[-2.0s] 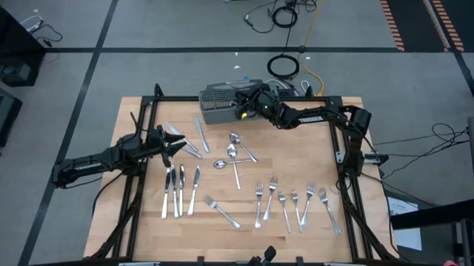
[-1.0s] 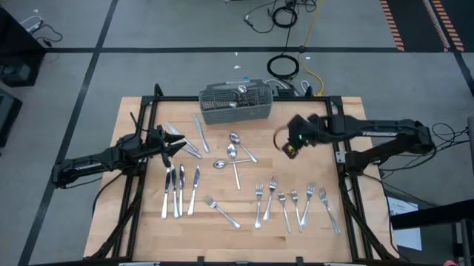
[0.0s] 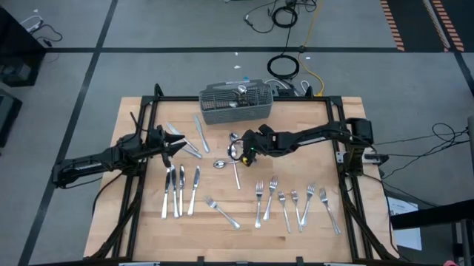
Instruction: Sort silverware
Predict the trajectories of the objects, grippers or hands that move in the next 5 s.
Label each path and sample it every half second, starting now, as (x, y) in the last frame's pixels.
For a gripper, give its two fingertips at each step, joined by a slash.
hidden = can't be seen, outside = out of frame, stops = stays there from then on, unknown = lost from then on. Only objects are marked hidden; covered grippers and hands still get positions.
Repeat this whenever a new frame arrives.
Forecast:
silver spoon: (243, 147) (243, 147) (242, 147) (241, 146) (234, 138) (206, 134) (198, 134) stops
robot's left gripper: (185, 137)/(187, 143) (185, 137)/(187, 143) (185, 137)/(187, 143) (185, 137)/(187, 143) (185, 137)/(187, 143) (183, 135)/(183, 142) (186, 133)/(186, 140) (200, 135)/(199, 144) (199, 133)/(198, 142) (204, 134)/(203, 142) (203, 133)/(203, 134)
robot's right gripper: (243, 147)/(247, 140) (243, 149)/(248, 143) (244, 147)/(248, 142) (245, 145)/(245, 145) (235, 136)/(235, 136) (210, 135)/(210, 135) (202, 135)/(202, 135) stops

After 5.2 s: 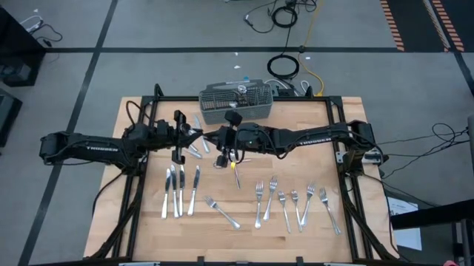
silver spoon: (196, 133) (193, 120) (211, 104) (233, 94) (239, 91) stops
robot's left gripper: (202, 130)/(202, 131) (201, 113)/(201, 114) (218, 94)/(218, 95) (239, 92)/(239, 93) (246, 87)/(246, 88) (246, 95)/(247, 99) (245, 92)/(248, 100) (238, 77)/(242, 89) (201, 113)/(197, 129) (201, 142)/(195, 157) (201, 145)/(195, 160)
robot's right gripper: (205, 139)/(205, 137) (226, 147)/(228, 143) (237, 163)/(238, 158) (244, 179)/(246, 174) (244, 181)/(246, 176) (245, 183)/(246, 178) (246, 188)/(247, 183) (246, 184)/(247, 179) (236, 166)/(238, 162) (236, 168)/(239, 162) (232, 170)/(236, 165)

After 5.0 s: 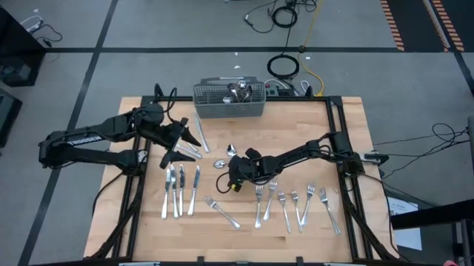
silver spoon: (234, 165) (230, 166) (225, 150) (227, 126) (227, 126) (227, 125) (228, 116) (228, 104) (228, 90) (232, 88) (237, 91)
robot's left gripper: (201, 145)/(195, 160) (201, 144)/(196, 159) (203, 137)/(199, 153) (212, 126)/(209, 142) (230, 121)/(228, 137) (231, 122)/(231, 126) (230, 117)/(230, 117) (228, 102)/(228, 102) (228, 84)/(228, 85) (238, 84)/(238, 85) (239, 89)/(240, 91)
robot's right gripper: (232, 170)/(236, 165) (233, 167)/(233, 166) (230, 150)/(230, 150) (231, 129)/(231, 129) (229, 131)/(229, 131) (229, 126)/(229, 126) (229, 123)/(229, 122) (251, 108)/(259, 103) (246, 129)/(253, 122) (242, 134)/(248, 128) (241, 135)/(247, 128)

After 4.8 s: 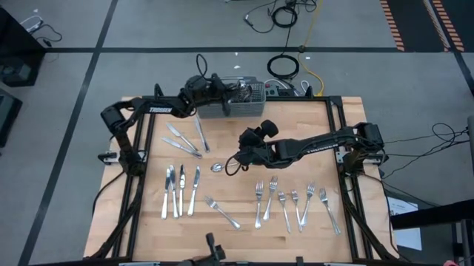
silver spoon: (228, 166) (228, 166) (228, 166) (228, 166) (228, 166) (229, 162) (226, 151) (221, 135) (220, 125) (216, 124) (216, 127)
robot's left gripper: (240, 89)/(240, 89) (238, 86)/(240, 92) (227, 85)/(228, 95) (189, 140)/(183, 151) (188, 156)/(182, 166) (189, 155)/(183, 165) (189, 154)/(184, 165) (194, 144)/(190, 155) (200, 127)/(200, 139) (208, 121)/(207, 134) (217, 124)/(216, 135)
robot's right gripper: (241, 134)/(248, 128) (240, 136)/(246, 129) (237, 149)/(242, 141) (227, 166)/(229, 158) (225, 167)/(227, 159) (228, 162)/(229, 160) (227, 157)/(227, 157) (221, 131)/(221, 131) (221, 119)/(221, 119) (220, 124)/(220, 124) (219, 126)/(219, 126)

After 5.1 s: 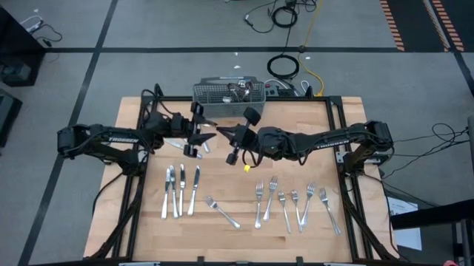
silver spoon: (216, 128) (216, 131) (207, 105) (216, 92) (227, 87) (238, 83) (240, 81) (241, 80) (240, 79) (241, 83) (240, 83)
robot's left gripper: (217, 125)/(215, 134) (220, 129)/(220, 130) (213, 103)/(213, 103) (218, 87)/(218, 87) (240, 85)/(240, 85) (242, 81)/(242, 81) (245, 78)/(245, 78) (246, 76)/(246, 76) (244, 73)/(244, 73) (244, 80)/(244, 80) (241, 80)/(241, 80)
robot's right gripper: (218, 127)/(218, 127) (218, 129)/(218, 129) (223, 122)/(223, 122) (223, 132)/(223, 132) (222, 145)/(222, 144) (223, 146)/(223, 146) (223, 148)/(223, 148) (223, 152)/(223, 152) (223, 157)/(223, 157) (223, 160)/(223, 160) (223, 163)/(223, 163)

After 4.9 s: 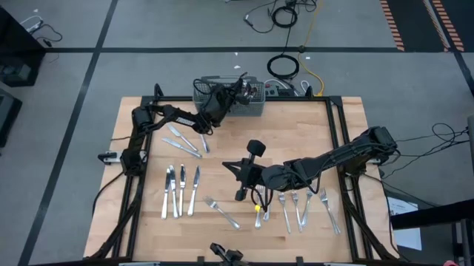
silver spoon: (240, 83) (241, 84) (243, 87) (245, 91) stops
robot's left gripper: (242, 79)/(242, 79) (242, 81)/(243, 81) (244, 84)/(247, 85) (247, 91)/(250, 93) (245, 94)/(248, 95) (240, 82)/(243, 85) (209, 96)/(212, 99) (191, 126)/(192, 129) (181, 122)/(184, 124) (192, 140)/(193, 143) (202, 134)/(201, 138)
robot's right gripper: (223, 163)/(223, 163) (223, 162)/(223, 162) (223, 163)/(223, 163) (223, 163)/(223, 163) (223, 164)/(223, 164) (224, 166)/(224, 166) (239, 165)/(239, 165) (243, 166)/(243, 166) (235, 164)/(237, 160) (238, 162)/(239, 158) (241, 162)/(242, 159)

